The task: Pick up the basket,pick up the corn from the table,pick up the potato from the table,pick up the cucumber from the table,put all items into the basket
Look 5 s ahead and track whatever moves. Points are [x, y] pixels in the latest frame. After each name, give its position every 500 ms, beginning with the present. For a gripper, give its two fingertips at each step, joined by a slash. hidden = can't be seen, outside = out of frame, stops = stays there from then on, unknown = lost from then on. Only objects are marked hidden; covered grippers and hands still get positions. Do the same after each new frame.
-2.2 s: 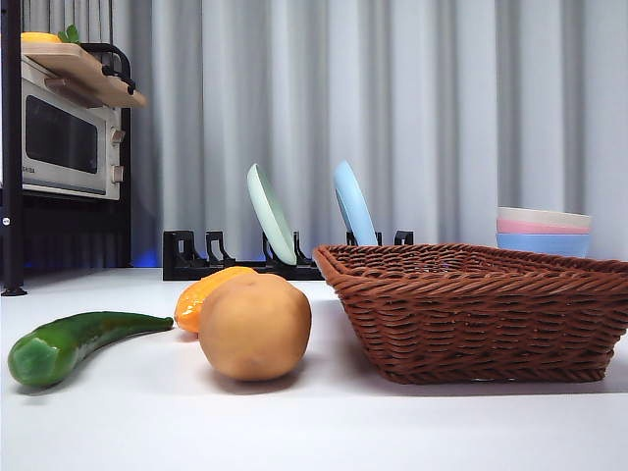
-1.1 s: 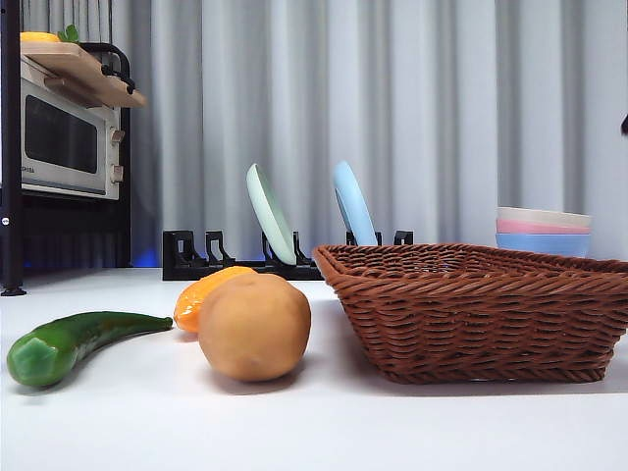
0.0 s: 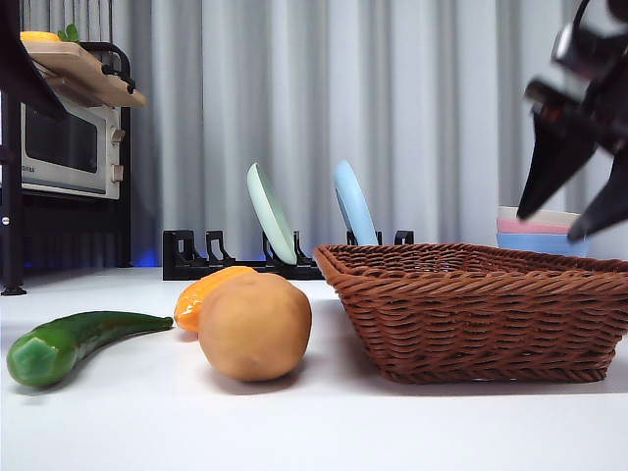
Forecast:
brown wicker basket: [479, 311] [490, 314] [511, 196] [530, 146] [515, 158] [480, 181] [471, 179] [471, 175] [471, 176] stops
orange-yellow corn cob: [220, 298] [220, 298] [220, 298] [214, 290] [209, 274] hidden [426, 156] [491, 171] [494, 171] stops
green cucumber: [78, 343] [78, 343] [78, 343] [78, 343] [78, 343] [78, 343] [78, 343] [78, 343] [78, 343] [78, 343] [99, 244]
left gripper: [15, 160]/[67, 117] [17, 162]/[69, 120] [153, 180]/[219, 133] [182, 288]/[252, 277] [181, 275]/[237, 280] outside [385, 143]/[460, 131] outside [14, 122]/[114, 128] [31, 292]/[132, 295] [51, 345]/[133, 352]
right gripper: [520, 218]/[570, 238] [517, 276]/[540, 280] [555, 151]/[573, 155] [590, 97]/[608, 103] [569, 111]/[587, 116] [521, 136]/[540, 140] [508, 134]/[527, 138] [506, 130]/[525, 133] [507, 131]/[526, 135] [510, 136]/[528, 140] [510, 136]/[529, 140]

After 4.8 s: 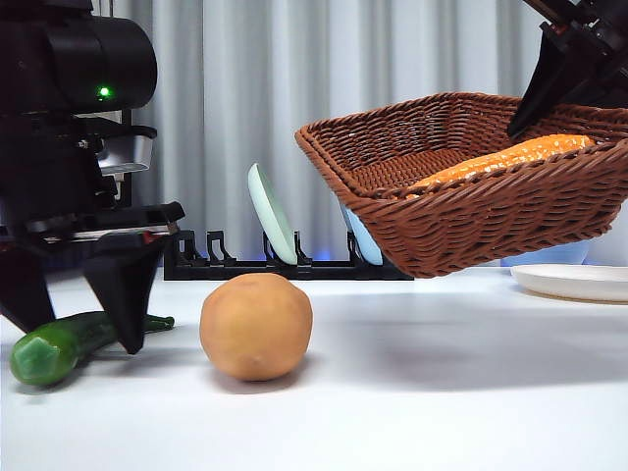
brown wicker basket: [471, 181] [471, 181] [459, 181] [454, 183] [459, 167] [503, 151] [507, 150] [491, 159] [404, 159] [394, 180] [369, 243]
orange-yellow corn cob: [498, 173] [498, 173] [487, 170] [487, 168] [480, 160] [517, 149] [521, 149] [509, 149] [435, 129] [425, 152] hidden
green cucumber: [78, 343] [135, 73] [320, 41] [411, 174] [414, 165] [463, 151] [468, 151] [445, 156] [320, 145] [295, 153] [277, 216]
tan potato: [255, 327] [255, 327] [255, 327] [255, 327] [255, 327] [255, 327] [258, 328] [329, 14] [325, 58] [299, 133] [297, 203]
left gripper: [51, 345]/[133, 352] outside [342, 51]/[384, 45] [347, 134]/[411, 101] outside [209, 193]/[324, 164] [225, 302]/[319, 312] [264, 50]/[377, 23] [297, 68]/[372, 52] [273, 116]/[357, 104] outside
right gripper: [510, 136]/[529, 140] [510, 136]/[529, 140] [495, 134]/[514, 138] [492, 135]/[510, 139] [495, 124]/[513, 128] [551, 115]/[567, 120] [555, 115]/[572, 120] [537, 121]/[554, 126] [432, 111]/[452, 116] [424, 131]/[444, 136] [414, 141]/[450, 159]

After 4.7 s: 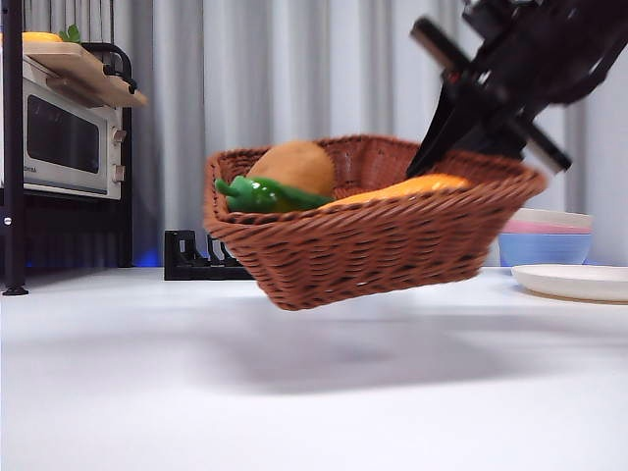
brown wicker basket: [369, 221] [368, 262] [368, 301] stops
green cucumber: [277, 199] [278, 230] [279, 260] stops
tan potato: [289, 180] [304, 224] [319, 267] stops
right gripper: [408, 175]/[428, 180] [418, 112]/[469, 141] [430, 48]/[509, 99] [507, 42]/[533, 61] [540, 95]/[545, 101] [542, 111]/[547, 118] stops

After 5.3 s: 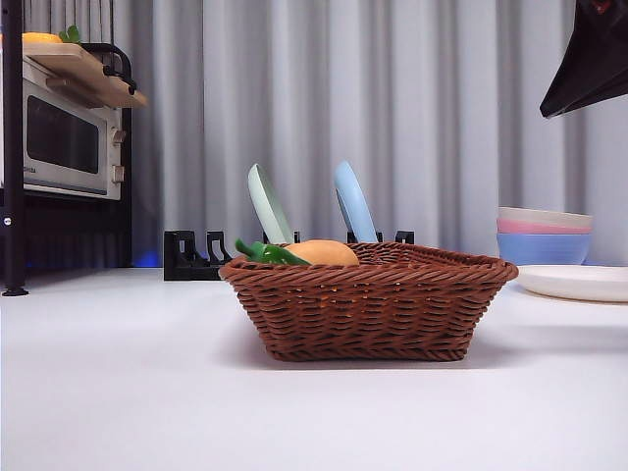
right gripper: [542, 111]/[547, 118] [543, 109]/[548, 116] [603, 53]/[607, 61] outside outside outside outside outside outside outside outside

